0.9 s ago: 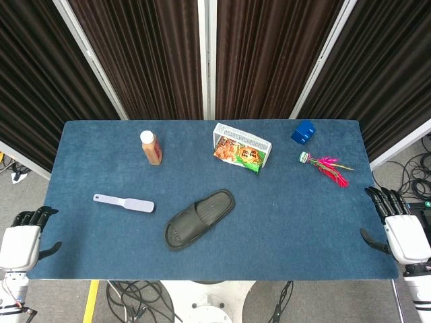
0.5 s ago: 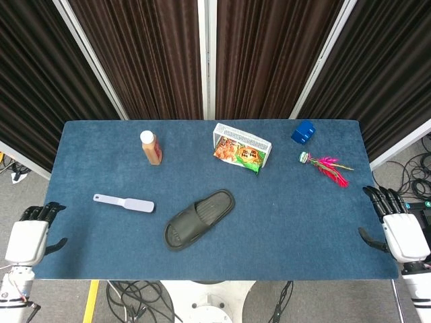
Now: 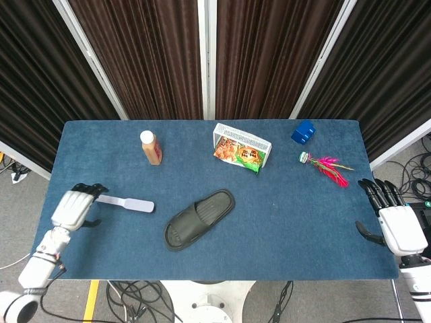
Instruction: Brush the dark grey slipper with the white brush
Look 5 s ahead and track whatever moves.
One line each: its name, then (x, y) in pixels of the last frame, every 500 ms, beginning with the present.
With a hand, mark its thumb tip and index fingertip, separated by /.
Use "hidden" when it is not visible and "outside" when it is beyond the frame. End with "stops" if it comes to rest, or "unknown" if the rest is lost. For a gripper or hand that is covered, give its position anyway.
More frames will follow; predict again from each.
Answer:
white brush: (125, 203) (125, 203) (125, 203) (125, 205) (125, 206) (126, 201) (127, 184) (139, 209) (157, 234) (167, 232) (169, 230)
left robot hand: (100, 221)/(108, 190) (108, 215)/(113, 192) (112, 214)/(116, 196) (111, 219)/(116, 200) (112, 219)/(118, 201) (115, 209)/(119, 198) (120, 194)/(120, 184) (128, 215)/(133, 203) (142, 235)/(151, 224) (152, 233)/(161, 223) (156, 229)/(164, 219)
right robot hand: (356, 222)/(358, 181) (359, 224)/(362, 183) (360, 226)/(364, 185) (362, 227)/(366, 186) (364, 228)/(369, 187) (365, 229)/(371, 188) (354, 229)/(355, 188) (303, 227)/(288, 192) (249, 221)/(226, 193) (229, 217)/(204, 194) (224, 216)/(201, 195)

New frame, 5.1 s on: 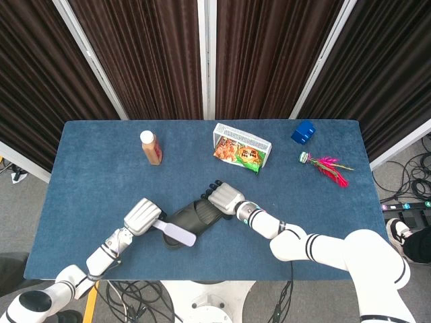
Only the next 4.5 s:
white brush: (170, 229) (170, 216) (171, 220) (170, 222) (169, 219) (169, 228) (158, 228) (132, 210) (132, 198) (133, 193)
left robot hand: (156, 228)/(165, 218) (156, 212)/(164, 202) (158, 215)/(167, 204) (160, 221)/(169, 211) (160, 220)/(168, 209) (159, 229)/(168, 218) (147, 230)/(156, 217) (125, 215)/(131, 197) (121, 216)/(126, 184) (61, 227)/(57, 192)
right robot hand: (223, 216)/(201, 196) (222, 216)/(201, 196) (222, 216)/(201, 196) (222, 216)/(201, 196) (223, 216)/(201, 196) (223, 216)/(201, 196) (233, 213)/(211, 189) (257, 207)/(234, 171) (306, 212)/(291, 169) (350, 223)/(349, 181)

